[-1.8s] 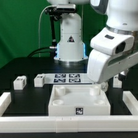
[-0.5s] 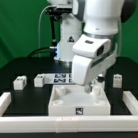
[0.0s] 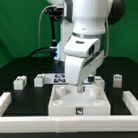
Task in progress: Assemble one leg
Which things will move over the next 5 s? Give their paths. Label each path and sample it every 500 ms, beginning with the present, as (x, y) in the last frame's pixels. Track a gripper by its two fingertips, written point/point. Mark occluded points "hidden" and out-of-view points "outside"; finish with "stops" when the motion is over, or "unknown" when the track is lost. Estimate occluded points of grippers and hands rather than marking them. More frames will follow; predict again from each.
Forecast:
white square tabletop: (79, 100) (79, 100) (79, 100) (79, 100) (79, 100) (79, 100) (88, 102) (95, 104) (100, 104) (101, 104) (101, 104)
gripper: (82, 92)/(90, 83) (81, 87)/(82, 79) (79, 88)/(79, 80) (76, 94)/(75, 85) (76, 91)/(75, 88) (76, 90)/(76, 89) (81, 92)/(81, 91) (95, 95)/(94, 95) (95, 97)/(94, 93) (96, 100)/(93, 91) (95, 98)/(94, 90)

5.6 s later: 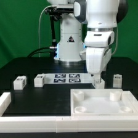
white table leg with tags: (118, 81) (118, 81) (118, 81) (118, 81) (118, 81) (118, 81) (118, 81) (118, 81) (118, 80) (119, 73) (120, 70)
gripper: (99, 83)/(103, 76) (95, 82)/(108, 77) (99, 79)/(118, 78) (110, 77)/(128, 75) (106, 76)/(124, 74) (108, 74)/(125, 73) (110, 79)/(127, 78) (112, 81)/(123, 80) (114, 81)/(121, 80) (114, 68)/(122, 67) (116, 70)/(124, 69)

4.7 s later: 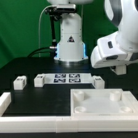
white square tabletop: (101, 104) (101, 104) (101, 104) (101, 104) (101, 104) (101, 104) (101, 104) (100, 104) (98, 104) stops
white table leg with tags: (119, 69) (121, 71) (114, 72) (109, 74) (117, 80) (127, 85) (128, 89) (126, 94) (123, 97) stops
gripper: (115, 68)/(123, 67) (116, 72)/(124, 71) (101, 75)/(111, 74) (102, 71)/(112, 70) (114, 78)/(124, 76) (121, 81)/(132, 80) (122, 87)/(133, 85) (122, 94)/(133, 92) (117, 96)/(128, 94) (111, 97)/(133, 95) (109, 98)/(134, 95)

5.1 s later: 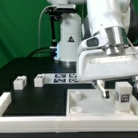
white square tabletop: (97, 105) (97, 105) (97, 105) (97, 105) (98, 105) (100, 105) (101, 105) stops
white table leg with tags: (123, 97) (123, 97) (123, 97) (123, 97) (124, 97) (125, 97) (127, 97) stops
gripper: (109, 98)/(134, 95) (110, 97)/(134, 93) (113, 94)/(137, 88) (112, 96)/outside (119, 96)/(131, 93) (119, 96)/(132, 94) (122, 93)/(133, 96) (126, 92)/(133, 98) (120, 91)/outside (116, 95)/outside (114, 98)/outside

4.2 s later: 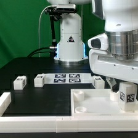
gripper: (118, 92)/outside (115, 96)/outside (114, 98)/outside (121, 97)/(133, 95) (121, 95)/(133, 97) (123, 94)/(131, 99) (122, 92)/(132, 102) (120, 92)/(136, 103) (117, 94)/outside (114, 98)/outside (118, 98)/(137, 95)

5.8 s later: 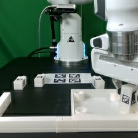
white table leg with tags: (128, 99) (128, 99) (127, 99) (127, 99) (127, 99) (127, 99) (127, 99) (126, 99) (126, 99) stops
gripper: (124, 95)/(134, 98) (128, 94)/(133, 99) (124, 91)/(137, 103) (118, 93)/outside (114, 97)/outside (114, 98)/outside (121, 97)/(133, 96) (123, 95)/(133, 99) (126, 94)/(131, 100) (124, 92)/(133, 102) (117, 94)/outside

